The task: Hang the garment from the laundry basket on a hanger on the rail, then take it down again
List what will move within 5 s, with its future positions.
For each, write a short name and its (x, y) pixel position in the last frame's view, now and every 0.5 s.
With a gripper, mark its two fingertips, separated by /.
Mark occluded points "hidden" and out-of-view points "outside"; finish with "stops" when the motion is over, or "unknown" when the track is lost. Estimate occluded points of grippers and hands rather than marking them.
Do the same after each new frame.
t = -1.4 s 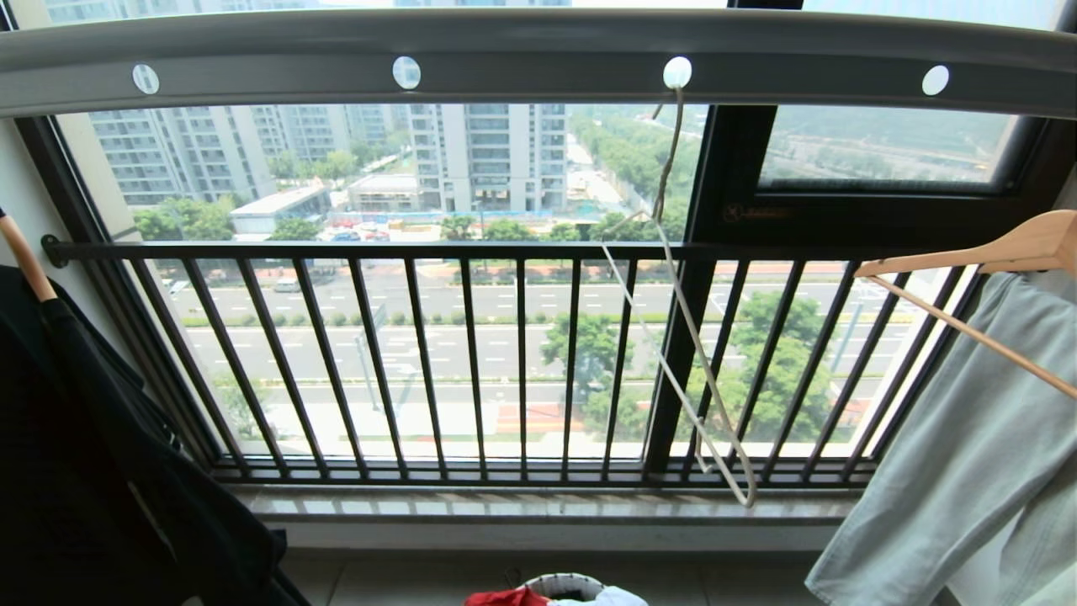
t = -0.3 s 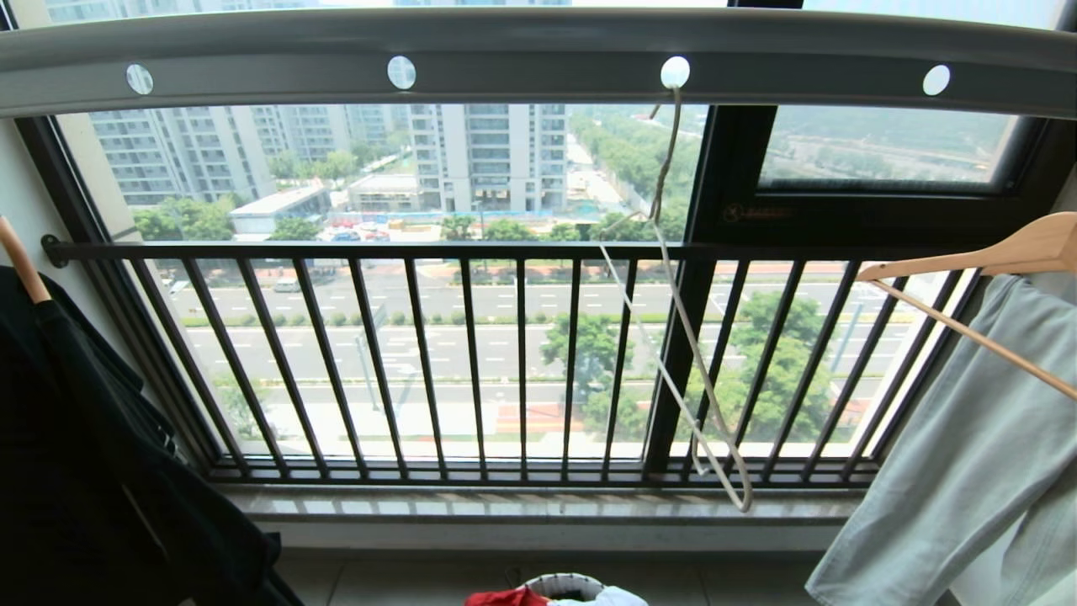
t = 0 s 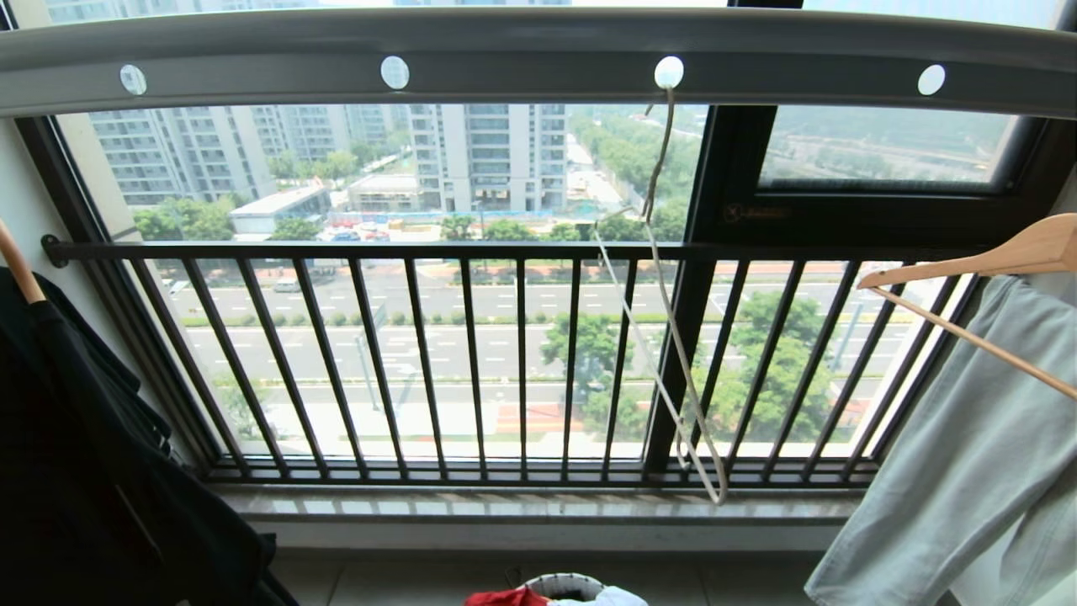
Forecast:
robot's right gripper: outside outside outside outside (1058, 317)/(1058, 317) (816, 305)/(826, 298) (704, 338)/(764, 307) (632, 357)/(722, 313) (634, 385)/(730, 335) (634, 375)/(729, 332) (645, 370)/(739, 330)

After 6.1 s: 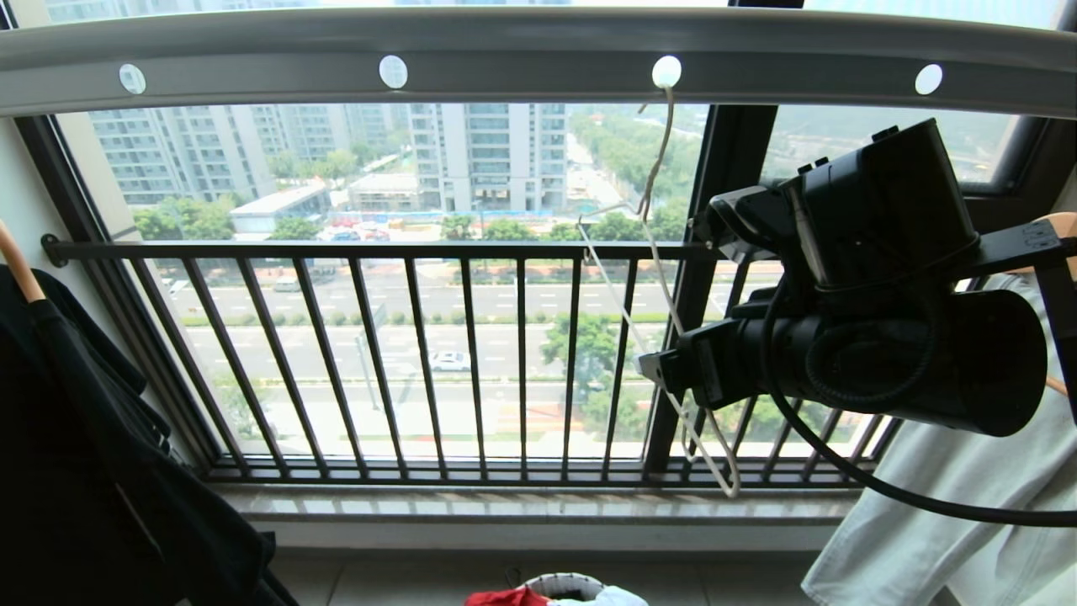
white wire hanger: (660, 315) (663, 309) (688, 304) (707, 302) (723, 294) (753, 285) (809, 307) (828, 398) (800, 460) (726, 483) (664, 496)
robot's right gripper: (641, 359)/(737, 326) (654, 373)/(727, 346) (684, 366)/(699, 360) (691, 367)/(705, 361) (709, 362)/(724, 355) (721, 367)/(736, 358) (777, 396)/(792, 385) (875, 564)/(880, 542) outside outside outside

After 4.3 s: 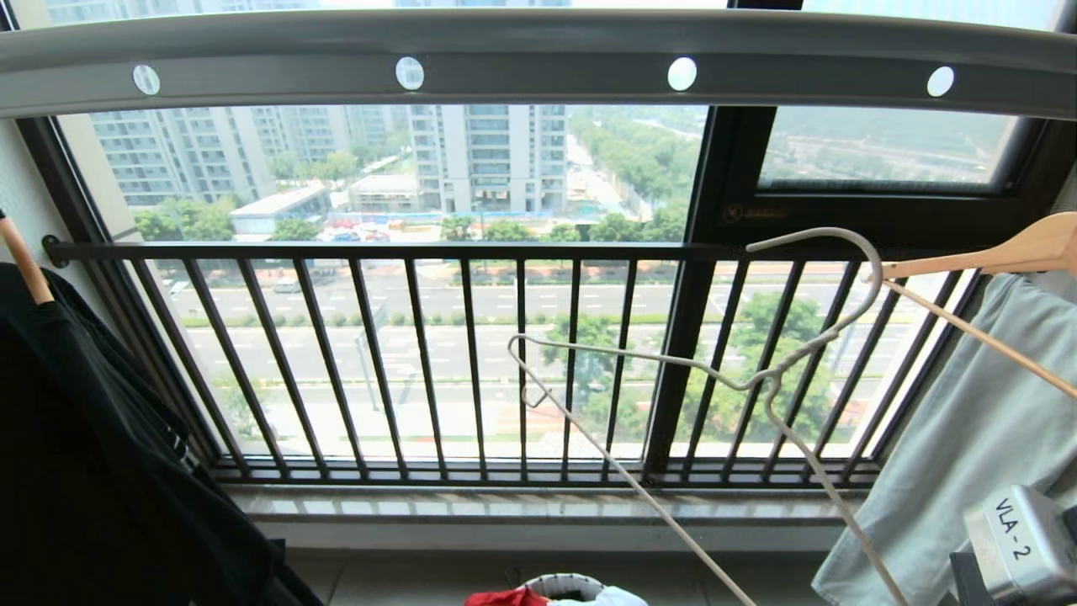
white wire hanger: (747, 478) (685, 492) (647, 480) (626, 452) (599, 449) (600, 447) (601, 444) (607, 437) (614, 430) (620, 424) (622, 421)
red printed T-shirt: (507, 599) (507, 599) (507, 599) (507, 599) (507, 599) (508, 598) (510, 598) (513, 595) (517, 593) (521, 590) (526, 583)
robot's right gripper: outside outside outside/(717, 585) (716, 599)/(712, 573) (690, 581)/(686, 558) (690, 582)/(686, 558) (696, 577)/(692, 554) (701, 574)/(696, 550) (703, 562)/(700, 539) (708, 558)/(704, 535) (709, 555)/(706, 532)

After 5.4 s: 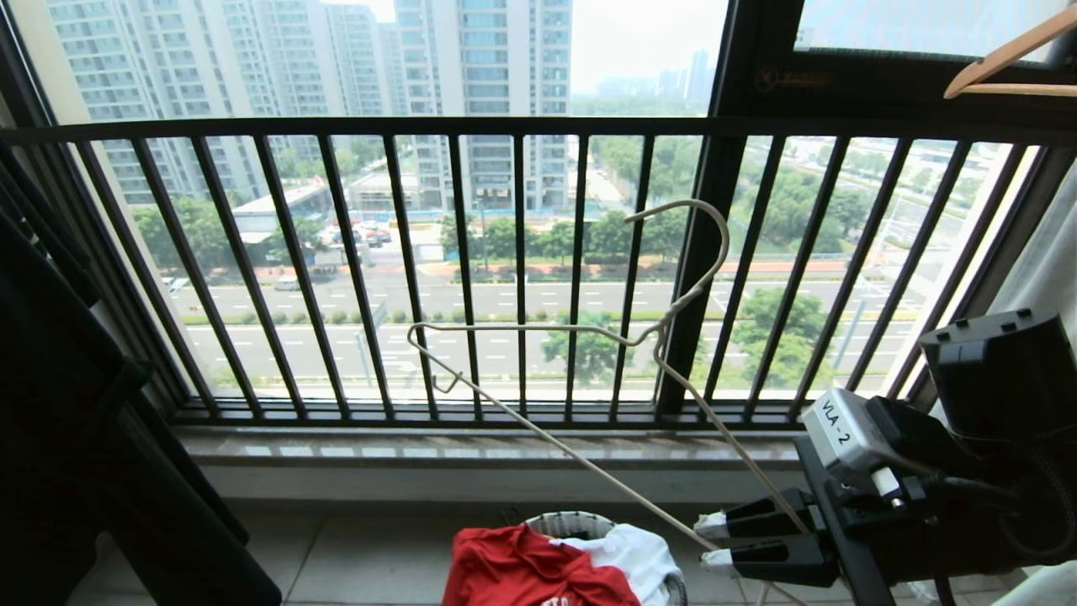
white wire hanger: (624, 419) (624, 419) (624, 419) (633, 429) (649, 435) (651, 427) (653, 416) (662, 401) (675, 388) (687, 377) (700, 367)
red printed T-shirt: (530, 577) (530, 566) (530, 553) (530, 545) (530, 544) (530, 544) (530, 544) (530, 544) (530, 540) (530, 532) (530, 525)
robot's right gripper: (709, 555)/(706, 532) (710, 556)/(706, 533) (711, 555)/(707, 532) (715, 556)/(711, 533) (733, 570)/(728, 547) (734, 563)/(730, 540) (734, 552)/(730, 529) (737, 536)/(734, 514) (741, 523)/(738, 503) (752, 516)/(749, 495) (763, 513)/(760, 491)

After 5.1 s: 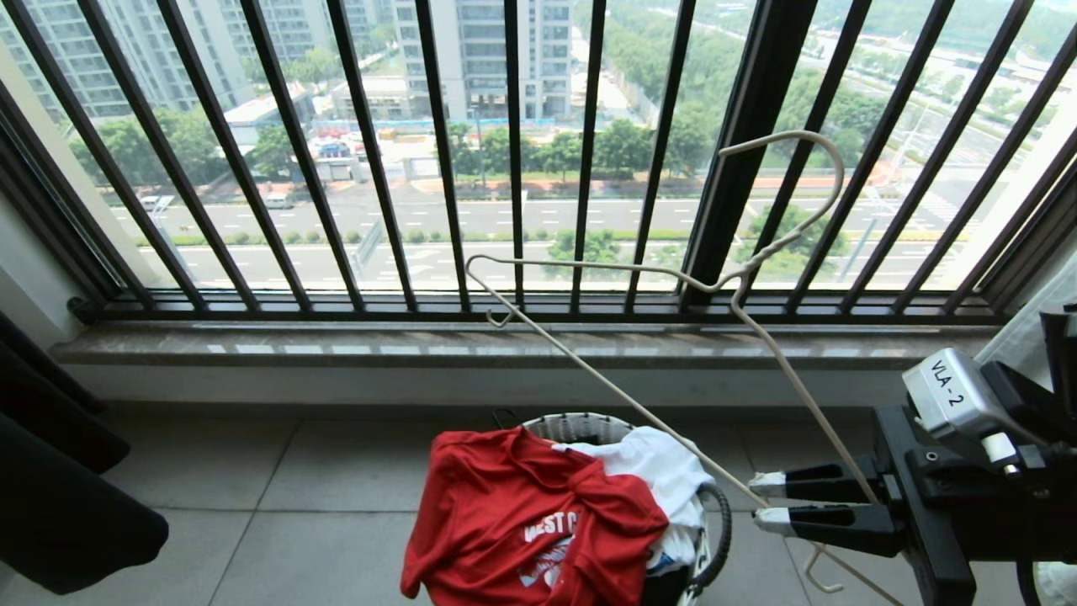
white wire hanger: (702, 365) (705, 362) (707, 358) (705, 359) (708, 352) (721, 337) (757, 299) (781, 276) stops
robot's left gripper: outside outside outside outside outside (47, 555)/(51, 556) (320, 465)/(322, 466) (464, 435)/(466, 436) (501, 426)/(503, 427) (489, 410)/(518, 424) (486, 397)/(536, 421)
robot's right gripper: (764, 513)/(761, 491) (769, 514)/(765, 491) (771, 513)/(768, 490) (767, 510)/(764, 488) (766, 502)/(763, 480) (773, 480)/(771, 461) (794, 435)/(793, 418) (815, 412)/(816, 395) stops

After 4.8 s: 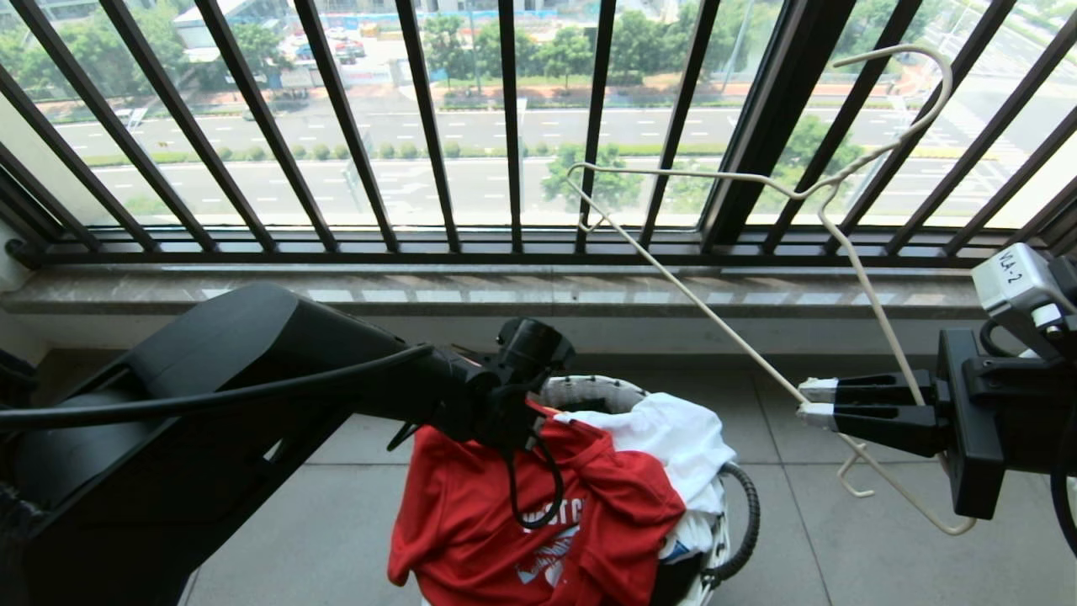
white wire hanger: (779, 279) (781, 278) (784, 276) (788, 275) (791, 271) stops
robot's left gripper: (485, 400)/(529, 422) (478, 388)/(531, 417) (468, 377)/(522, 411) (461, 370)/(514, 407) (458, 375)/(511, 412) (449, 367)/(502, 404) (460, 370)/(491, 391) (470, 365)/(472, 367) (455, 357)/(458, 358) (460, 347)/(463, 348) (460, 341)/(463, 342)

